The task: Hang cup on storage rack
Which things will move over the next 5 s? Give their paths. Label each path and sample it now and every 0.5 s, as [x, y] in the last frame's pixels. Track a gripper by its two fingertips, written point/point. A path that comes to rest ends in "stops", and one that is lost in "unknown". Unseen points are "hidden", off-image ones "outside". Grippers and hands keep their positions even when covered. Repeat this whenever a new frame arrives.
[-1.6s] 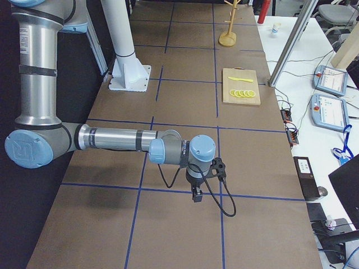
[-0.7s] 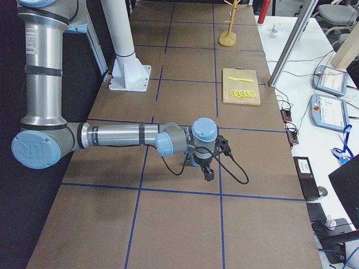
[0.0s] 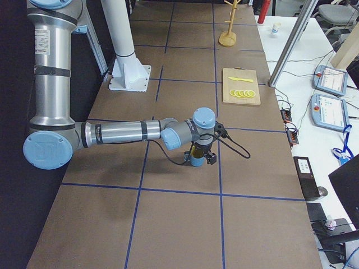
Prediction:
blue cup with yellow interior: [196, 156] [196, 156] [196, 156] [196, 156] [196, 156] [196, 156] [197, 155] [204, 136] [204, 116] [198, 97] [193, 77]
robot's right gripper: [197, 149]/[209, 162] [198, 150]/[209, 162] [196, 153]/[207, 165] [194, 155]/[205, 167] [195, 156]/[203, 166] [199, 160]/[200, 160] [201, 160]/[202, 161] [205, 145]/[205, 146] [203, 114]/[203, 115] [199, 90]/[199, 90] [191, 78]/[190, 78]

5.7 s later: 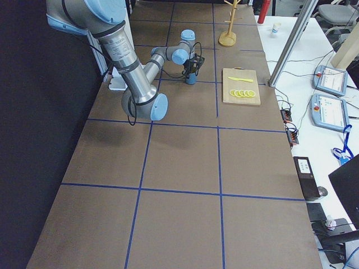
robot's left gripper: outside/[194, 2] outside/[194, 2] outside/[194, 2] outside/[194, 2] outside/[195, 2] outside/[197, 1] outside/[200, 1] outside [208, 5]/[200, 8] [208, 22]/[199, 25] [202, 47]/[192, 50]
robot's right gripper: [188, 77]/[188, 78] [192, 70]/[188, 77] [197, 68]/[194, 77] [208, 85]/[209, 96] [216, 112]/[221, 125] [210, 142]/[217, 158] [192, 167]/[197, 186] [183, 171]/[185, 191] stops

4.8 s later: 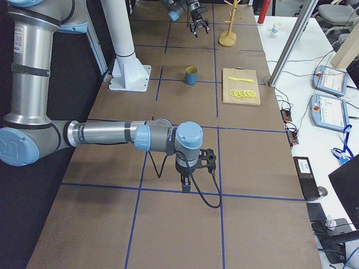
blue cup with yellow interior: [191, 76] [191, 76] [191, 76] [192, 75] [194, 73] [196, 71] [206, 59] [218, 45] [230, 30] [241, 15] [243, 13]
robot's left gripper: [206, 36]/[196, 39] [195, 60]/[184, 64] [193, 68]/[183, 72] [193, 72]/[184, 75] [191, 74]/[188, 75] [191, 71]/[189, 72] [196, 62]/[195, 62] [209, 48]/[209, 47] [224, 32]/[226, 30] [234, 19]/[236, 16] [238, 13]/[240, 11]

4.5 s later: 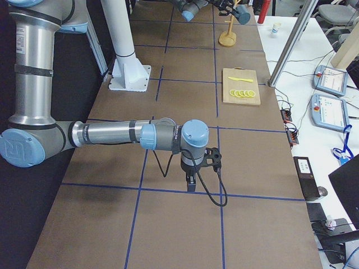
robot's left gripper: [234, 18]/[236, 16] [238, 13]/[240, 10] [240, 11]/[242, 8] [237, 11]/[238, 8] [234, 12]/[235, 9] [230, 12]/[232, 9] [229, 13]/[231, 11] [229, 14]/[231, 11] [229, 13]/[230, 10] [227, 14]/[231, 8] [222, 14]/[227, 3]

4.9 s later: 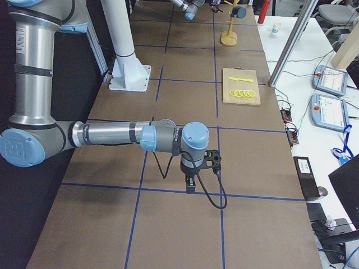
robot's left gripper: [222, 14]/[228, 3] [214, 9]/outside [209, 8]/outside [209, 11]/[210, 2] [209, 12]/[207, 11] [211, 7]/[207, 12] outside/[209, 3] outside outside outside outside

